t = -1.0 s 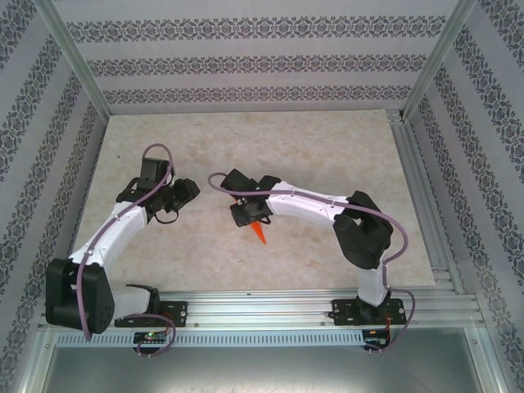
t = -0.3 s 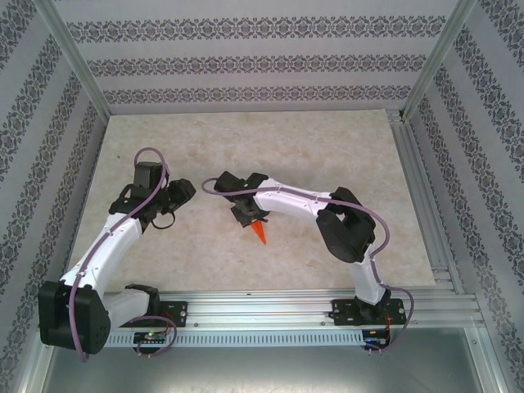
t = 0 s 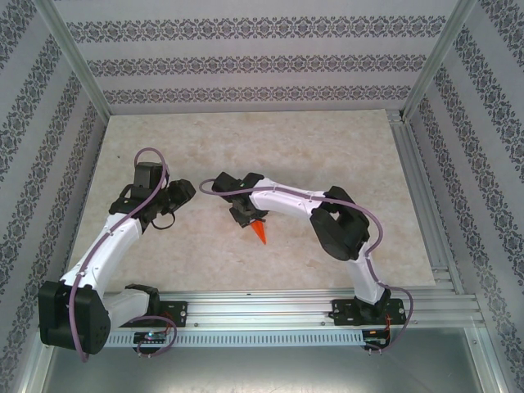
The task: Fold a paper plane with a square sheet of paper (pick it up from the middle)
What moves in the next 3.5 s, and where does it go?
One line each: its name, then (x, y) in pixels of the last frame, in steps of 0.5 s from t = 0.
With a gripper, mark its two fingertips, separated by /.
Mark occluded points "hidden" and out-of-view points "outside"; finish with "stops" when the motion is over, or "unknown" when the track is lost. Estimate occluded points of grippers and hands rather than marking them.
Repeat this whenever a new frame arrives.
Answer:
orange paper plane: (251, 216) (263, 209) (280, 196) (287, 193) stops
robot's left gripper: (184, 198)/(192, 191) (184, 198)/(193, 192) (191, 199)/(200, 192) (192, 197)/(203, 188) (163, 188)/(189, 177) (154, 191)/(183, 191) (152, 185)/(180, 185) (158, 181)/(186, 182)
robot's right gripper: (247, 220)/(256, 215) (258, 218)/(258, 218) (284, 196)/(285, 196) (281, 195)/(288, 194) (334, 168)/(365, 173) (353, 187)/(382, 192) (344, 178)/(372, 180) (346, 175)/(374, 178)

